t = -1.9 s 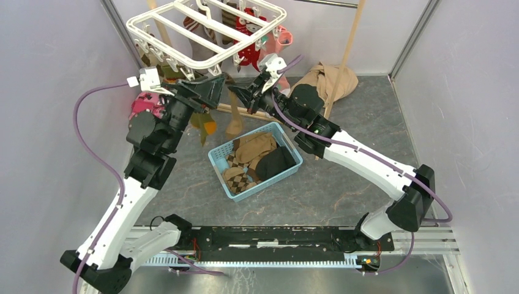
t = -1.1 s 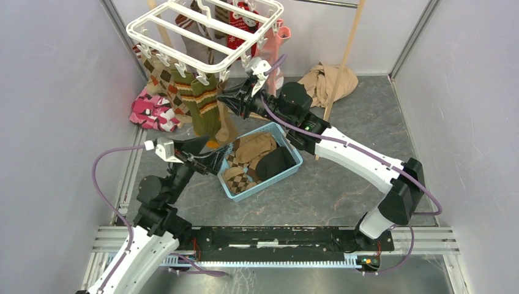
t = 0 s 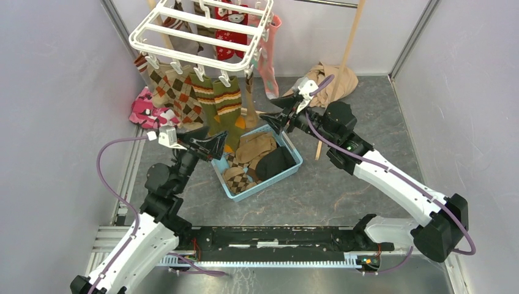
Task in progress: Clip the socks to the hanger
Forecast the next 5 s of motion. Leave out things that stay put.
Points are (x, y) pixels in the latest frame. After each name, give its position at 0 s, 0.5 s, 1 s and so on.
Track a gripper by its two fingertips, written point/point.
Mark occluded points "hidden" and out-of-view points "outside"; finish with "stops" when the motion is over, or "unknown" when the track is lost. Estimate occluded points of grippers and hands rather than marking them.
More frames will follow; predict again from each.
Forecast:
white clip hanger: (204, 21) (205, 19) (206, 18) (205, 19) (205, 20) (206, 21) (218, 23) (236, 26) (247, 28) (248, 27) (247, 24)
tan sock: (251, 104) (258, 101) (262, 97) (260, 97) (254, 98) (250, 99) (257, 103) (265, 109) (264, 112) (244, 113) (232, 112)
robot's left gripper: (209, 126)/(227, 129) (199, 91)/(213, 90) (207, 64)/(209, 48) (196, 67)/(197, 52) (192, 62)/(193, 51) (192, 53)/(192, 50) (201, 54)/(201, 51) (217, 56)/(216, 53) (208, 54)/(207, 48) (190, 51)/(188, 41) (164, 50)/(168, 36)
robot's right gripper: (260, 114)/(271, 100) (268, 112)/(280, 98) (266, 109)/(278, 97) (268, 106)/(281, 95) (271, 104)/(285, 92) (274, 103)/(288, 91) (276, 103)/(290, 91) (277, 102)/(292, 90) (282, 104)/(298, 90) (282, 106)/(297, 91) (278, 113)/(292, 96)

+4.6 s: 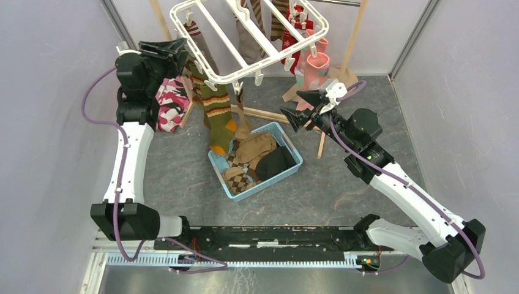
tan sock: (241, 113) (230, 112) (235, 114) (239, 115) (249, 118) (255, 117) (265, 114) (274, 110) (276, 110) (277, 119) (276, 119)
tan sock: (255, 147) (255, 147) (255, 147) (255, 147) (255, 147) (255, 147) (255, 147) (255, 147) (258, 147) (268, 147) (280, 147)
robot's left gripper: (185, 51)/(184, 39) (165, 52)/(171, 40) (202, 81)/(208, 88) (264, 118)/(273, 126) (236, 120)/(253, 125) (226, 122)/(244, 125) (216, 124)/(234, 127) (216, 126)/(233, 129) (216, 127)/(233, 129) (220, 128)/(236, 132) (241, 144)/(251, 145)
robot's right gripper: (281, 107)/(297, 91) (277, 115)/(291, 97) (275, 120)/(288, 103) (278, 129)/(292, 113) (272, 143)/(283, 133) (261, 135)/(273, 130) (261, 138)/(271, 135) (261, 139)/(271, 136) (270, 141)/(270, 141) (281, 137)/(281, 137) (294, 147)/(294, 147)

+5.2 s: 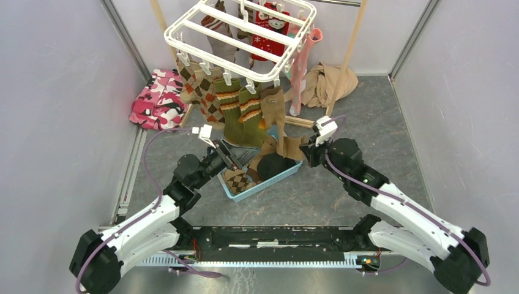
tan sock: (274, 115) (277, 112) (280, 109) (287, 106) stops
tan sock: (286, 147) (285, 144) (285, 141) (283, 140) (278, 144) (263, 148) (263, 154) (266, 162) (265, 164) (268, 166) (276, 167)
robot's left gripper: (252, 148)/(260, 148) (272, 157)/(279, 155) (275, 153)/(290, 169) (276, 146)/(287, 154) (284, 152)/(285, 152) (263, 152)/(263, 152) (264, 160)/(264, 160) (262, 161)/(262, 161) (262, 160)/(262, 160) (263, 167)/(260, 158) (239, 153)/(245, 168)
robot's right gripper: (301, 145)/(301, 145) (300, 137)/(300, 137) (292, 136)/(292, 136) (290, 133)/(290, 133) (290, 132)/(290, 132) (284, 141)/(298, 125) (281, 168)/(284, 142) (276, 181)/(274, 157) (271, 171)/(271, 160) (270, 166)/(270, 166) (277, 151)/(277, 151)

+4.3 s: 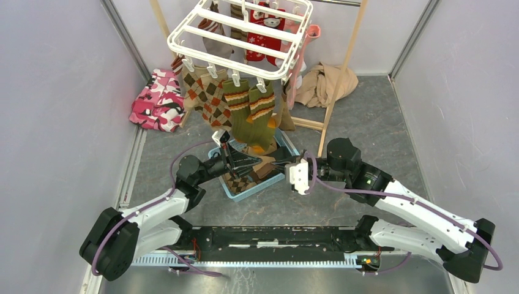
tan sock: (264, 165) (273, 166) (281, 168) (277, 169) (272, 169) (269, 167) (266, 165) (266, 169) (267, 174) (270, 172) (273, 169)
robot's left gripper: (263, 161)/(262, 160) (249, 158)/(252, 162) (239, 145)/(249, 167) (265, 153)/(274, 178) (269, 147)/(278, 167) (274, 153)/(274, 153) (265, 150)/(265, 150) (262, 157)/(262, 157) (265, 163)/(265, 163) (266, 160)/(266, 161) (254, 142)/(257, 167)
robot's right gripper: (270, 165)/(270, 165) (272, 160)/(272, 160) (277, 151)/(277, 151) (277, 149)/(277, 149) (279, 147)/(279, 147) (280, 147)/(280, 146) (278, 155)/(281, 141) (276, 160)/(277, 143) (274, 161)/(274, 149) (274, 158)/(274, 158) (279, 148)/(279, 148)

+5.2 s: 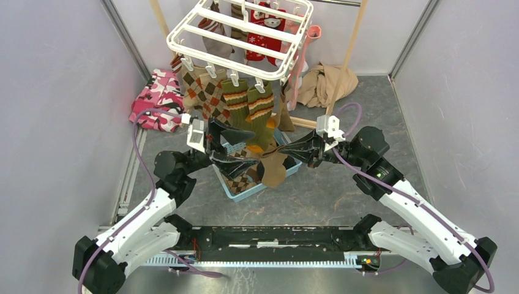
tan sock: (284, 107) (284, 107) (284, 107) (284, 107) (284, 107) (284, 107) (284, 107) (284, 107) (284, 107) (260, 104) (232, 101)
tan sock: (273, 166) (271, 166) (270, 163) (273, 161) (271, 159) (272, 154) (305, 136) (323, 127) (321, 130) (311, 133) (299, 138)
robot's left gripper: (255, 134)/(259, 158) (266, 137)/(268, 150) (267, 137)/(267, 137) (263, 135)/(263, 135) (263, 133)/(263, 133) (266, 126)/(264, 135) (250, 91)/(261, 110) (279, 110)/(297, 123) (278, 104)/(289, 109) (257, 95)/(257, 95) (219, 87)/(219, 87)
robot's right gripper: (279, 148)/(279, 148) (277, 147)/(277, 147) (275, 154)/(277, 138) (274, 144)/(275, 134) (275, 138)/(276, 136) (276, 134)/(276, 134) (313, 111)/(313, 111) (325, 106)/(325, 106) (323, 107)/(323, 107) (317, 111)/(317, 111) (297, 118)/(297, 118)

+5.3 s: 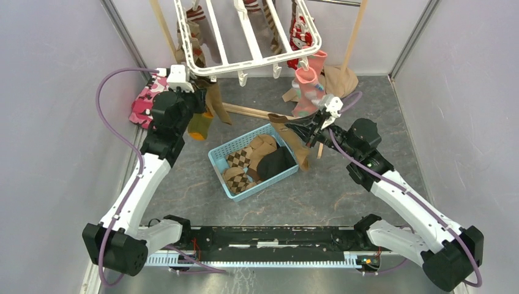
tan sock: (216, 99) (201, 100) (195, 92) (212, 99) (214, 101) (234, 100) (231, 96) (230, 98) (230, 93) (234, 94) (235, 94)
robot's left gripper: (205, 89)/(206, 89) (183, 104)/(207, 104) (211, 94)/(230, 102) (213, 87)/(226, 102) (218, 81)/(229, 98) (229, 78)/(241, 93) (230, 74)/(243, 88) (230, 73)/(243, 85) (230, 68)/(243, 79) (231, 65)/(242, 75) (232, 65)/(242, 75)
robot's right gripper: (286, 122)/(286, 122) (272, 115)/(272, 115) (271, 115)/(271, 115) stops

